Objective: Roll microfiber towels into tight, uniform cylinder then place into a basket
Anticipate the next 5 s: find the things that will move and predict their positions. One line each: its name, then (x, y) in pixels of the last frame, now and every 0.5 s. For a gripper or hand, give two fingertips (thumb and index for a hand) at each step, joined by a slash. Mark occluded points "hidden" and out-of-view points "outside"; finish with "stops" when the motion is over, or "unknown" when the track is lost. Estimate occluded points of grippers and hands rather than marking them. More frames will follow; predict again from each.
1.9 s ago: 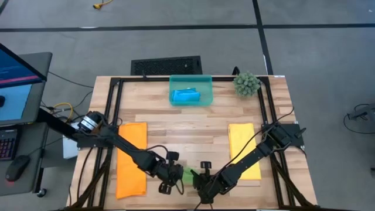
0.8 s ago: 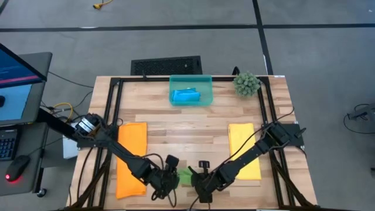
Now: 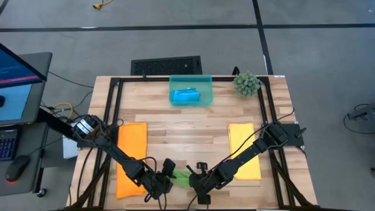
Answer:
green microfiber towel: (184, 179) (183, 178) (183, 179) (183, 179) (183, 179) (183, 180) (183, 180) (183, 182) (183, 184) stops
robot's left gripper: (176, 177)/(174, 183) (176, 172)/(174, 177) (176, 177)/(173, 183) (175, 180)/(173, 185) (179, 179)/(176, 185) (179, 177)/(176, 183) (178, 179)/(177, 183) (176, 184)/(176, 185) (175, 186)/(175, 187) (173, 188)/(173, 189) (172, 189)/(172, 190)
robot's right gripper: (195, 187)/(195, 186) (195, 187)/(195, 186) (195, 187)/(195, 186) (195, 188)/(195, 186) (195, 188)/(195, 186) (195, 189)/(195, 187) (196, 190)/(196, 188) (196, 193)/(195, 186) (202, 186)/(202, 181) (199, 194)/(198, 190) (197, 195)/(195, 189)

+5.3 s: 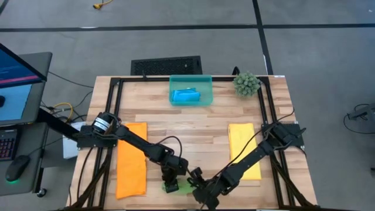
robot's right gripper: (196, 195)/(191, 186) (193, 197)/(189, 188) (195, 196)/(191, 188) (196, 197)/(192, 190) (199, 194)/(196, 188) (197, 188)/(195, 183) (197, 197)/(192, 188) (195, 194)/(191, 186) (193, 193)/(190, 185) (190, 187)/(189, 184) (191, 188)/(191, 187)

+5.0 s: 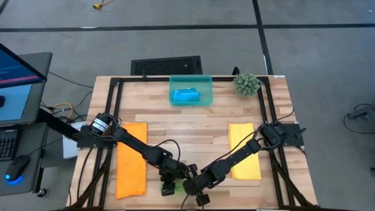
green microfiber towel: (177, 188) (177, 188) (177, 188) (177, 187) (176, 186) (174, 170) (174, 149) (176, 129) stops
robot's left gripper: (172, 188)/(172, 192) (173, 187)/(173, 190) (174, 186)/(173, 192) (169, 167)/(169, 175) (160, 166)/(161, 175) (158, 160)/(160, 168) (150, 139)/(154, 147) (143, 121)/(147, 128) (137, 122)/(142, 128) stops
robot's right gripper: (191, 188)/(191, 187) (191, 187)/(191, 187) (191, 187)/(191, 187) (191, 187)/(191, 187) (190, 186)/(190, 186) (185, 169)/(185, 169) (185, 148)/(185, 148) (185, 128)/(185, 128) (188, 126)/(188, 126) (185, 130)/(185, 128) (183, 134)/(183, 125)

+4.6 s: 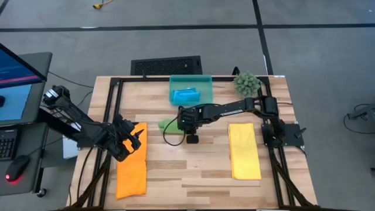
green microfiber towel: (175, 127) (174, 126) (174, 126) (174, 126) (175, 127) (176, 127) (175, 127) (176, 125) (179, 113) (183, 94) (188, 75)
robot's right gripper: (184, 131)/(184, 127) (183, 133)/(183, 124) (183, 136)/(183, 128) (182, 135)/(182, 126) (172, 129)/(172, 120) (172, 130)/(172, 121) (174, 130)/(174, 124) (175, 128)/(174, 127) (176, 111)/(176, 109) (185, 76)/(185, 74) (188, 70)/(188, 69)

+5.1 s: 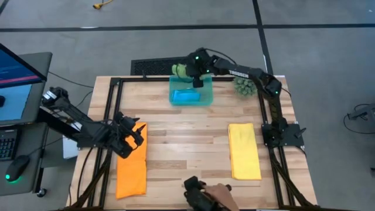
green microfiber towel: (189, 72) (186, 83) stops
orange microfiber towel: (132, 160) (132, 160) (132, 160) (132, 160) (132, 160) (132, 160) (132, 160) (132, 160) (132, 160) (141, 157) (148, 156)
human hand: (204, 193)/(203, 186) (197, 195)/(198, 189) (195, 196)/(196, 188) (194, 200)/(194, 189) (197, 205)/(192, 192) outside outside outside outside outside outside
robot's left gripper: (140, 118)/(145, 124) (140, 116)/(145, 122) (140, 117)/(145, 122) (140, 117)/(145, 123) (140, 118)/(145, 124) (141, 120)/(146, 125) (144, 133)/(149, 138) (140, 141)/(145, 147) (138, 144)/(144, 148) (158, 143)/(163, 147) (166, 145)/(169, 152)
robot's right gripper: (187, 73)/(187, 72) (185, 84)/(185, 83) (184, 84)/(184, 81) (183, 85)/(182, 79) (185, 84)/(184, 79) (203, 97)/(203, 95) (203, 116)/(203, 115) (201, 137)/(201, 136) (203, 148)/(203, 147) (204, 152)/(204, 151) (203, 153)/(203, 152)

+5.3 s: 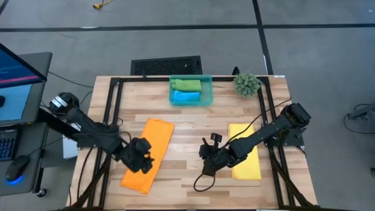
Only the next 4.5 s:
orange microfiber towel: (148, 156) (150, 156) (157, 155) (163, 153) (163, 153) (166, 155) (171, 158) stops
robot's left gripper: (151, 153)/(154, 160) (146, 162)/(151, 167) (163, 158)/(167, 164) (164, 157)/(166, 164) (157, 153)/(159, 160) (168, 162)/(170, 170) (171, 164)/(172, 172) (170, 163)/(172, 171) (168, 162)/(169, 170) (162, 147)/(165, 155)
robot's right gripper: (202, 153)/(202, 152) (201, 153)/(201, 152) (200, 152)/(200, 151) (197, 159)/(197, 157) (187, 177)/(184, 167) (179, 186)/(176, 178) (188, 195)/(183, 188) (184, 190)/(181, 183) (184, 189)/(184, 188) (184, 192)/(184, 191)

